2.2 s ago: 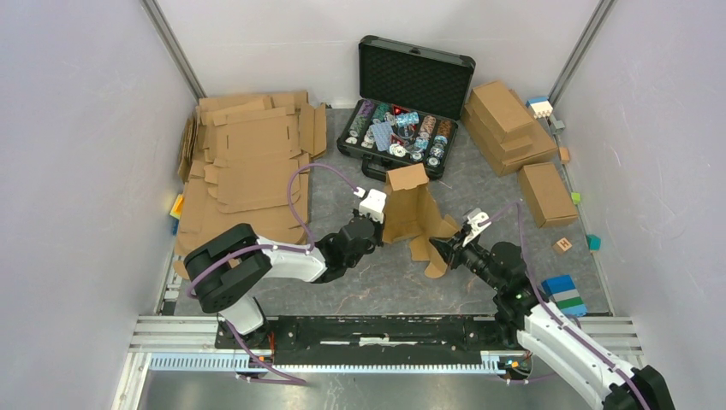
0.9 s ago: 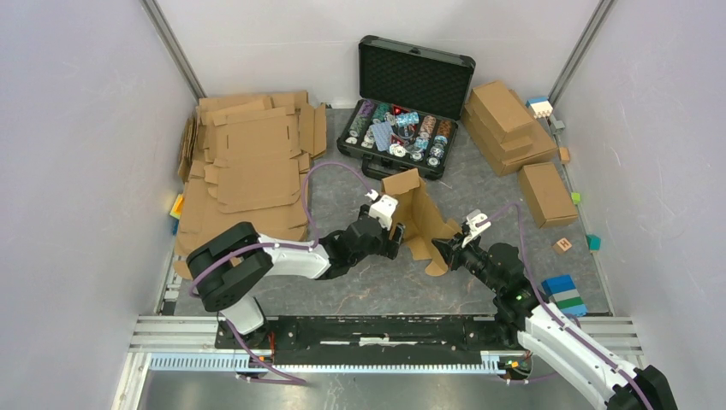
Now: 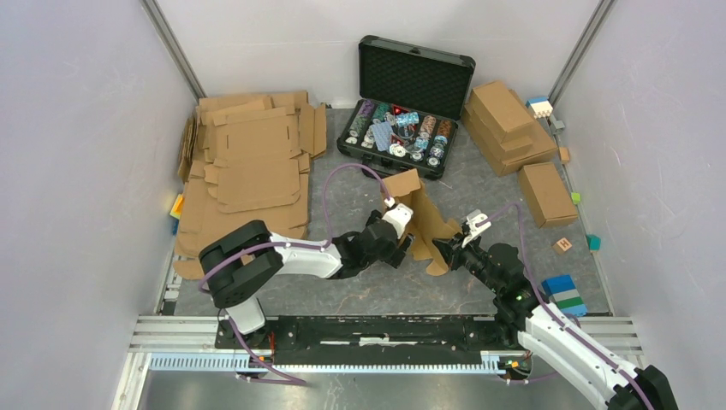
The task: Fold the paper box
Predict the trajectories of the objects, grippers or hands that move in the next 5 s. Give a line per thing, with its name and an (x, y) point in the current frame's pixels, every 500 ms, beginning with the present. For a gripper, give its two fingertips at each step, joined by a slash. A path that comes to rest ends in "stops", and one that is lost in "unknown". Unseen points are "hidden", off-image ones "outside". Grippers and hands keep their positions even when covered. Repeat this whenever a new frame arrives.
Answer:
robot's left gripper: (383, 233)/(404, 248) (381, 235)/(402, 250) (377, 228)/(399, 243) (386, 234)/(406, 252) (380, 228)/(400, 242) (375, 220)/(395, 232) (380, 221)/(395, 232) (378, 216)/(397, 228) (378, 210)/(397, 222) stops

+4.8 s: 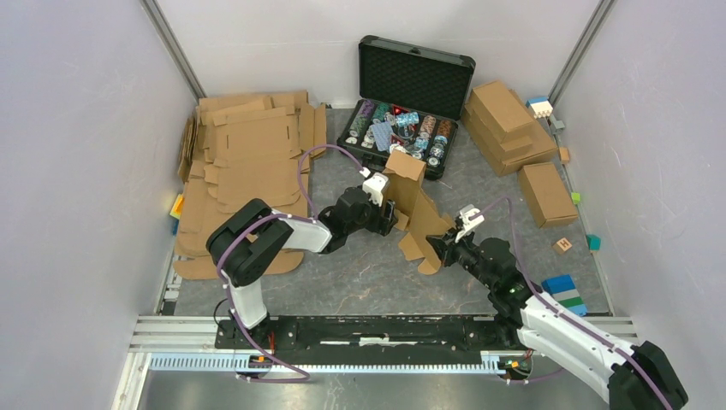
brown cardboard box: (415, 212) (414, 212) (413, 211) (416, 211) (413, 210) (418, 210) (422, 210) (412, 210) (410, 210) (395, 214) (390, 215)
robot's left gripper: (380, 210)/(397, 219) (381, 211)/(396, 219) (381, 208)/(394, 213) (381, 208)/(393, 212) (382, 208)/(394, 212) (383, 207)/(395, 212) (383, 207)/(395, 212) (383, 207)/(395, 212) (382, 207)/(393, 212) (378, 207)/(395, 213) (362, 214)/(383, 221)
robot's right gripper: (427, 237)/(427, 237) (420, 236)/(420, 236) (417, 237)/(417, 237) (421, 241)/(429, 237) (419, 237)/(442, 225) (441, 221)/(469, 215) (459, 199)/(491, 197) (455, 142)/(482, 139) (438, 155)/(452, 153) (410, 188)/(421, 184) (414, 184)/(425, 180)

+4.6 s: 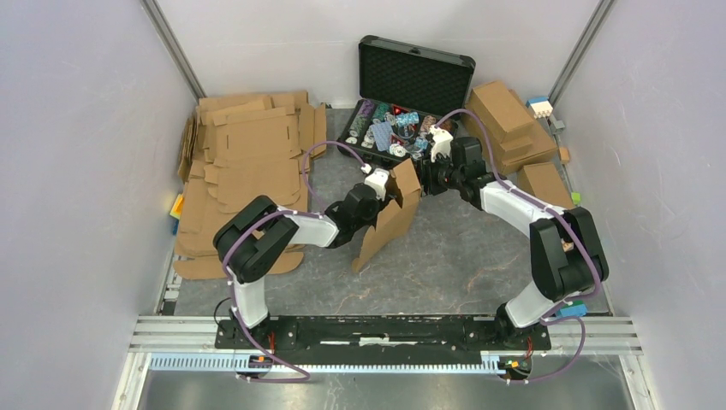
brown cardboard box: (390, 215) (390, 215) (390, 215) (393, 218) (401, 229) (420, 239) (423, 238) (423, 238) (423, 238) (429, 236) (414, 236)
robot's left gripper: (377, 207)/(395, 214) (358, 217)/(379, 224) (337, 228)/(359, 234) (346, 261)/(362, 266) (391, 240)/(409, 247) (422, 226)/(440, 233) (374, 217)/(393, 223) (363, 237)/(381, 239) (375, 232)/(390, 230) (393, 223)/(393, 223) (379, 204)/(379, 204)
robot's right gripper: (410, 186)/(421, 182) (417, 185)/(429, 181) (438, 189)/(451, 187) (447, 193)/(462, 191) (457, 198)/(475, 196) (461, 204)/(484, 200) (460, 213)/(484, 208) (459, 214)/(483, 209) (459, 214)/(483, 208) (459, 213)/(484, 208) (463, 212)/(490, 206)

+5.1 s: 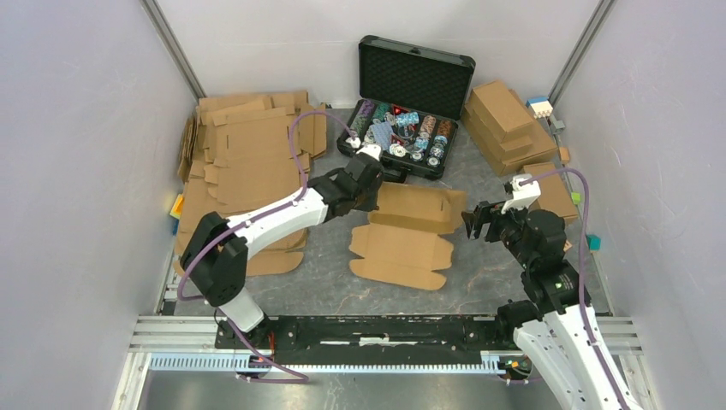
brown cardboard box: (407, 236) (387, 258) (367, 280) (363, 285) (370, 277) (369, 282) stops
robot's left gripper: (373, 201)/(373, 201) (351, 234)/(351, 234) (348, 236)/(355, 240) (345, 236)/(353, 241) (344, 237)/(344, 237) (338, 244)/(338, 244) (339, 248)/(339, 248) stops
robot's right gripper: (463, 211)/(492, 205) (443, 246)/(469, 242) (428, 267)/(446, 266) (427, 268)/(444, 265) (417, 251)/(434, 240) (380, 245)/(396, 229) (358, 236)/(361, 233) (352, 249)/(352, 249) (340, 237)/(340, 237) stops

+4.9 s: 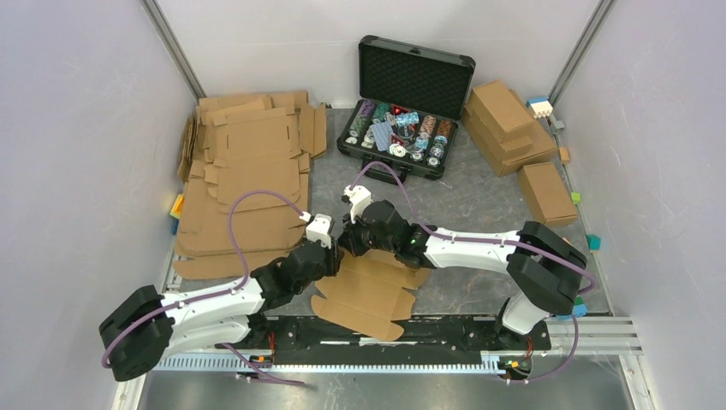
robot's right gripper: (339, 240)/(339, 240) (342, 239)/(342, 239) (358, 233)/(359, 232) (405, 242)/(429, 231) (416, 264)/(439, 257) (422, 264)/(447, 257) (418, 271)/(441, 258) (423, 268)/(443, 258) (422, 271)/(438, 267) (414, 267)/(429, 263) (401, 261)/(411, 256)

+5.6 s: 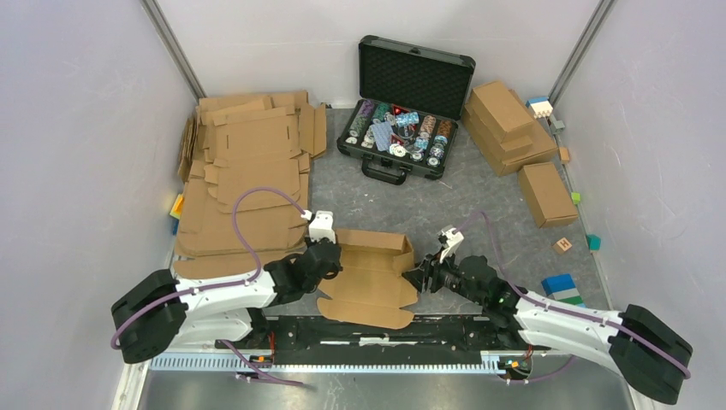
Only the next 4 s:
brown cardboard box: (368, 277) (370, 276) (377, 277) (390, 275) (403, 275) (403, 276) (400, 277) stops
robot's left gripper: (338, 247)/(338, 247) (340, 246)/(340, 246) (345, 247)/(345, 247) (353, 250)/(353, 250) stops
robot's right gripper: (402, 272)/(413, 265) (399, 267)/(409, 260) (404, 258)/(413, 254) (419, 246)/(422, 245) (432, 243)/(432, 243) (425, 244)/(434, 243) (405, 255)/(433, 245) (411, 256)/(433, 244) (421, 243)/(421, 243)

